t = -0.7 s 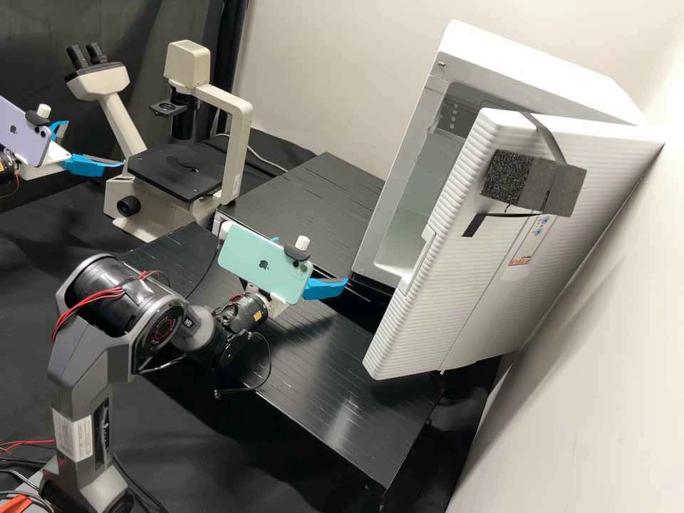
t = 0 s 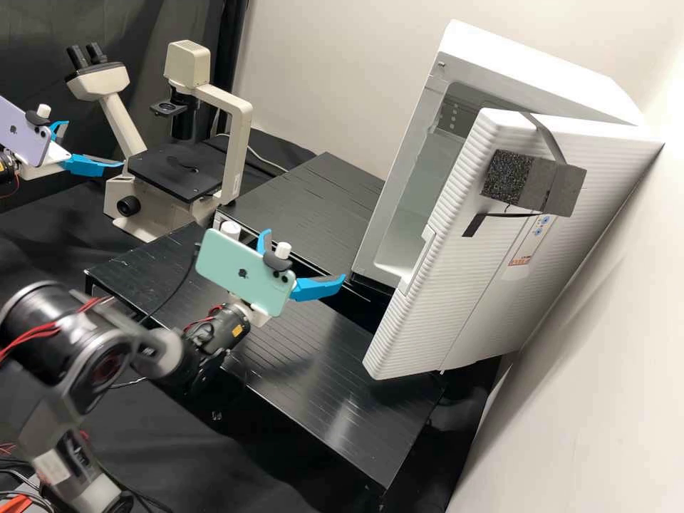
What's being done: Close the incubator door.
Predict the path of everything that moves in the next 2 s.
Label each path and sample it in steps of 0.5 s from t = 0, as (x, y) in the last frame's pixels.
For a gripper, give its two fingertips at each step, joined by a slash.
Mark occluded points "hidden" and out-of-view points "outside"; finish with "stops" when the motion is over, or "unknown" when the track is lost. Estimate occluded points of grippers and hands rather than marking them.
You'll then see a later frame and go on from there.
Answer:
white ribbed incubator door: (504, 239) (504, 239) (504, 239) (499, 230) (489, 215)
right gripper: (269, 230)/(345, 276) (267, 211)/(356, 275) (339, 266)/(406, 353) (340, 256)/(406, 332) (313, 222)/(385, 281)

